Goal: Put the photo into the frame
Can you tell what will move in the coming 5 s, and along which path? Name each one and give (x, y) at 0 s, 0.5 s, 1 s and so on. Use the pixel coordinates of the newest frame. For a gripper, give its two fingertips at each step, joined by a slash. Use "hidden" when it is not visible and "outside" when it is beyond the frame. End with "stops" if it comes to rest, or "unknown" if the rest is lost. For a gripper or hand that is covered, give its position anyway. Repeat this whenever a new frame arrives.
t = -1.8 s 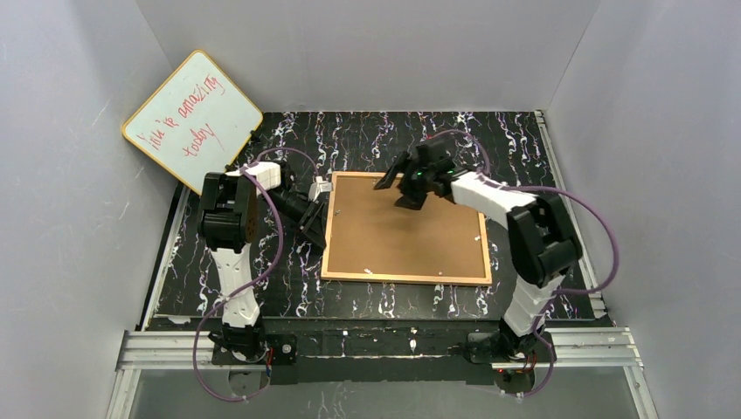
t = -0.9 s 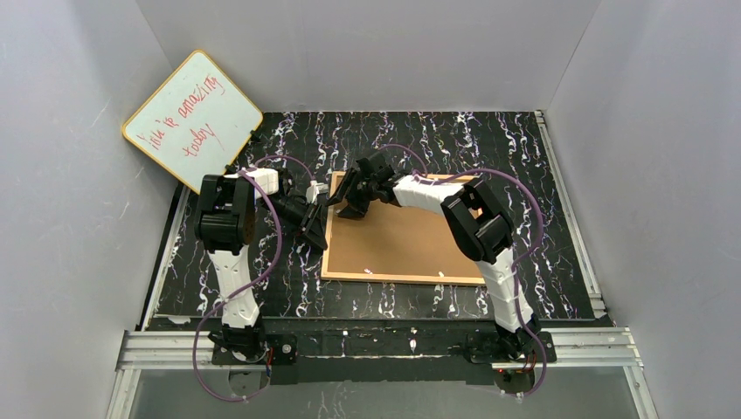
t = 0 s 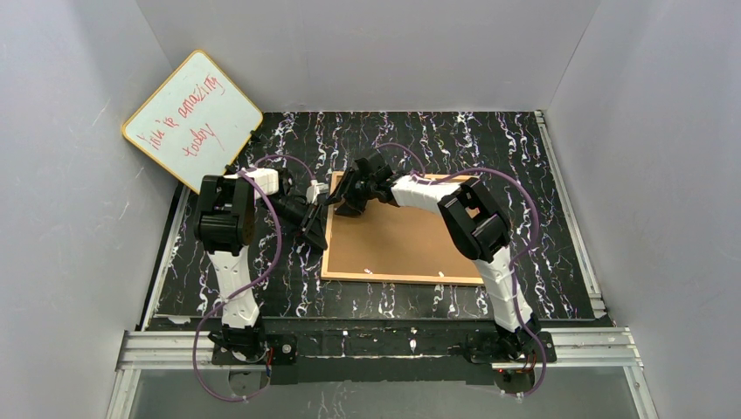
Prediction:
wooden picture frame with photo: (406, 227) (406, 227) (406, 227) (406, 227) (404, 226) (386, 215) (376, 205) (375, 199) (375, 196) (374, 193) (370, 191)
robot's left gripper: (324, 247)/(327, 247) (305, 228)/(313, 231) (299, 230)/(307, 233) (294, 225)/(303, 228) (286, 218)/(295, 221) (276, 213)/(284, 232) (284, 198)/(286, 233) (317, 188)/(310, 215) (320, 190)/(318, 197) (318, 180)/(317, 188) (317, 181)/(316, 189)
robot's right gripper: (326, 203)/(337, 211) (350, 233)/(371, 226) (379, 281)/(391, 260) (383, 290)/(391, 270) (386, 279)/(388, 273) (339, 244)/(341, 240) (330, 225)/(333, 222) (330, 212)/(332, 210) (334, 210)/(345, 199) (359, 239)/(372, 204) (381, 226)/(393, 192)

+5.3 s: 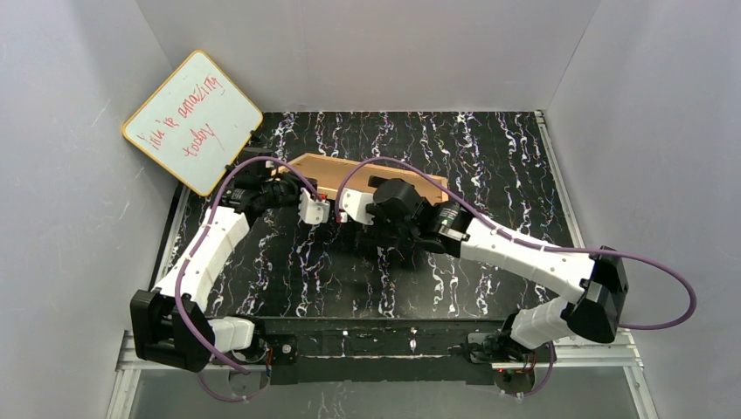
wooden picture frame with photo: (368, 190) (365, 181) (360, 170) (339, 199) (317, 232) (329, 228) (342, 223) (357, 216) (366, 212) stops
robot's left gripper: (316, 182)/(315, 189) (316, 178)/(315, 193) (274, 117)/(298, 152) (254, 112)/(284, 130) (283, 136)/(307, 157) (246, 209)/(250, 240) (260, 216)/(257, 249) (317, 214)/(315, 244) (265, 190)/(276, 219) (254, 203)/(265, 231) (258, 205)/(267, 235)
robot's right gripper: (380, 226)/(389, 191) (381, 210)/(386, 190) (350, 170)/(361, 152) (412, 136)/(417, 137) (382, 178)/(405, 176) (370, 197)/(399, 193) (383, 217)/(411, 217) (384, 219)/(409, 213) (344, 245)/(361, 233) (319, 243)/(328, 235) (321, 242)/(324, 239)

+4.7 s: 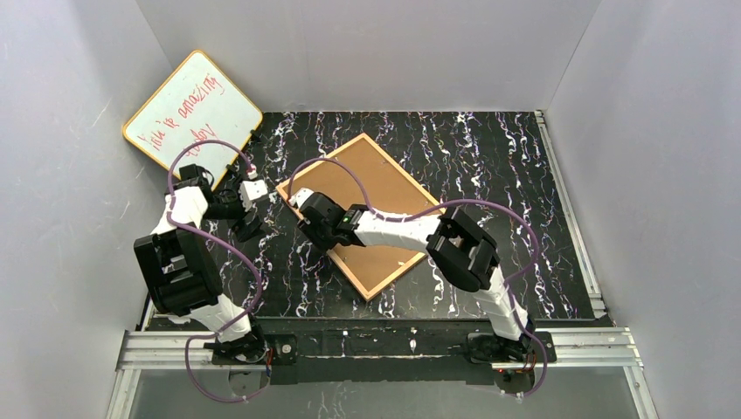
wooden picture frame with photo: (366, 212) (364, 211) (362, 211) (358, 212) (354, 210) (348, 203) (348, 199) (348, 196) (342, 186) (356, 156) (384, 147)
robot's left gripper: (254, 202)/(265, 231) (267, 213)/(273, 245) (278, 206)/(280, 240) (294, 182)/(291, 211) (299, 188)/(298, 194) (300, 179)/(298, 185) (299, 178)/(297, 184) (298, 178)/(297, 184) (299, 154)/(295, 187) (255, 101)/(280, 137) (251, 121)/(277, 143)
robot's right gripper: (319, 245)/(327, 237) (321, 242)/(324, 239) (318, 239)/(321, 236) (311, 233)/(314, 230) (314, 228)/(317, 226) (324, 225)/(344, 198) (345, 247)/(356, 211) (351, 232)/(359, 208) (349, 212)/(353, 204) (357, 163)/(364, 158) (403, 125)/(409, 127)

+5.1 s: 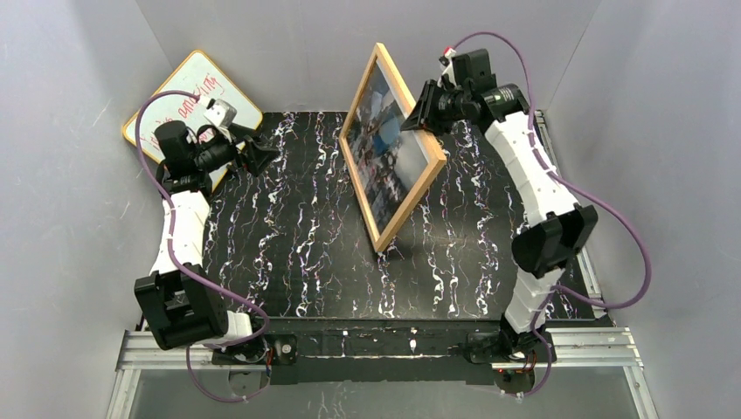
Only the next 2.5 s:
wooden picture frame with photo: (390, 148) (391, 187) (382, 203) (378, 211) stops
robot's left gripper: (256, 131)/(279, 150) (256, 168)/(280, 170) (252, 206)/(279, 204) (259, 209)/(286, 209) (268, 205)/(297, 208) (275, 199)/(303, 204)
robot's right gripper: (402, 129)/(408, 131) (419, 186)/(424, 189) (417, 214)/(424, 218) (412, 220)/(432, 230) (445, 198)/(473, 206) (491, 206)/(521, 216)

